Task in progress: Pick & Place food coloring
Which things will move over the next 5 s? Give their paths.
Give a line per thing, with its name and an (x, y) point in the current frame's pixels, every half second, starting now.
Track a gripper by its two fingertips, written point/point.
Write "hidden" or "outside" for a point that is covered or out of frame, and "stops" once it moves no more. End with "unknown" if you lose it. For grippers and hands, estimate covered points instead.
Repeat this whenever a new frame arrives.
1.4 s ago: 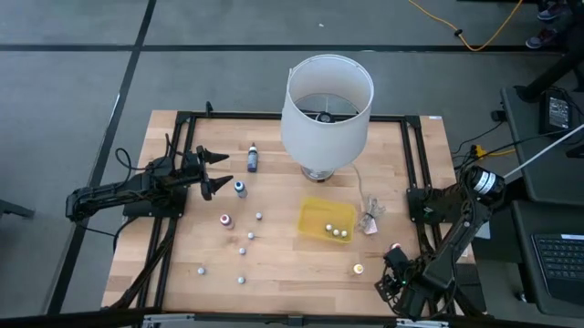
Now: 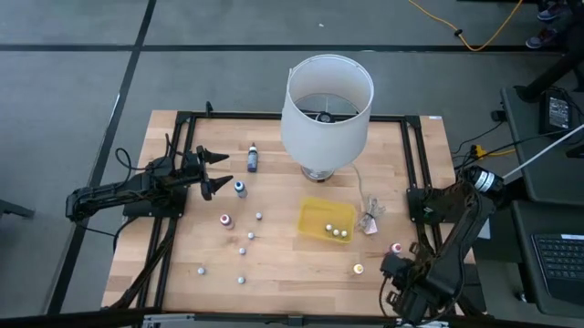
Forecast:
robot's right gripper: (398, 276)/(400, 272) (372, 255)/(374, 251) (345, 231)/(347, 228) (328, 230)/(330, 226) (319, 231)/(320, 227) (320, 228)/(321, 224) (321, 231)/(323, 225) (322, 232)/(326, 221) (323, 229)/(329, 218) (341, 259)/(351, 246) (372, 289)/(386, 273)

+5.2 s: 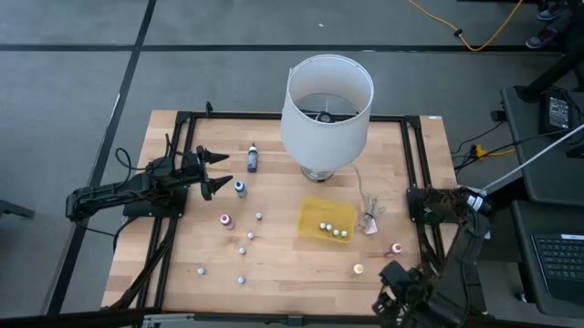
robot's right gripper: (385, 293)/(400, 280) (395, 296)/(411, 285) (399, 300)/(413, 289) (397, 302)/(410, 291) (399, 300)/(408, 293) (401, 297)/(404, 295) (402, 297)/(404, 294) (399, 292)/(401, 289) (392, 281)/(394, 276) (359, 252)/(361, 247) (326, 230)/(328, 226)

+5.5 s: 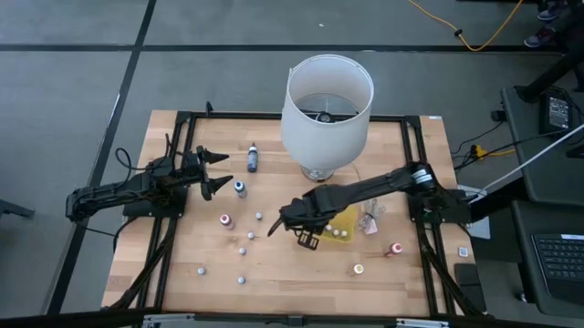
robot's right gripper: (314, 226)/(315, 222) (317, 230)/(318, 226) (320, 231)/(322, 227) (320, 233)/(323, 226) (316, 229)/(320, 219) (348, 243)/(357, 226) (389, 244)/(404, 233) (390, 248)/(405, 240) (387, 252)/(401, 244) (391, 252)/(400, 247) (393, 251)/(399, 247)

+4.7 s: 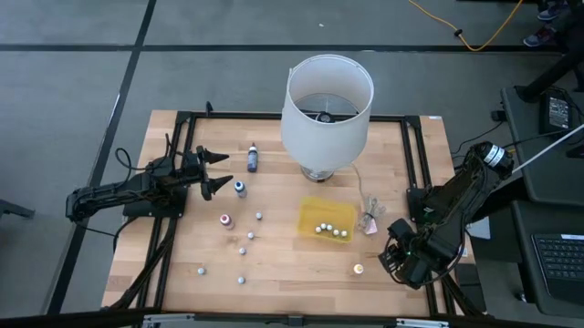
robot's right gripper: (392, 252)/(400, 247) (394, 251)/(400, 246) (390, 249)/(395, 242) (359, 237)/(363, 229) (340, 219)/(345, 212) (345, 220)/(350, 214) (343, 219)/(348, 213) (342, 219)/(350, 210) (343, 216)/(353, 205) (357, 243)/(359, 227) (369, 263)/(363, 247)

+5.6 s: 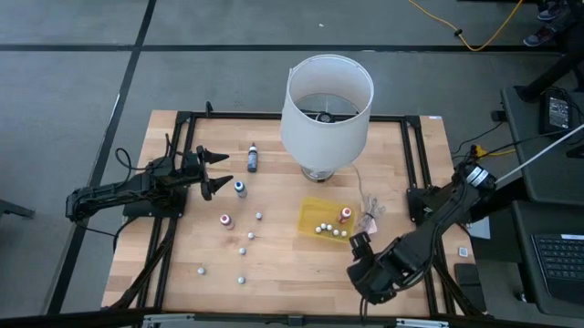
robot's right gripper: (362, 277)/(355, 261) (360, 278)/(354, 263) (359, 280)/(353, 264) (359, 277)/(355, 263) (360, 273)/(357, 265) (348, 263)/(346, 254) (332, 235)/(333, 227) (331, 213)/(335, 206) (331, 217)/(334, 209) (331, 213)/(335, 205) (333, 213)/(340, 203)

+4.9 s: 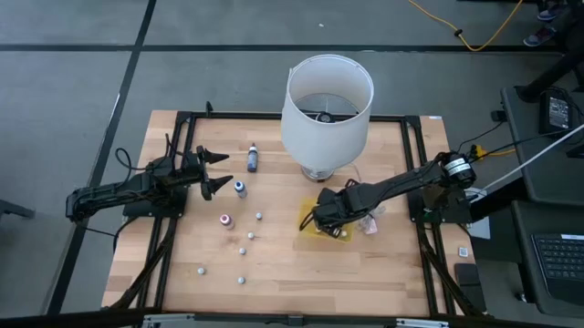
robot's right gripper: (334, 213)/(340, 203) (329, 209)/(335, 199) (324, 216)/(332, 201) (345, 251)/(349, 225) (361, 253)/(361, 229) (362, 212)/(365, 193) (363, 173)/(370, 158) (364, 161)/(375, 150) (368, 153)/(380, 143) stops

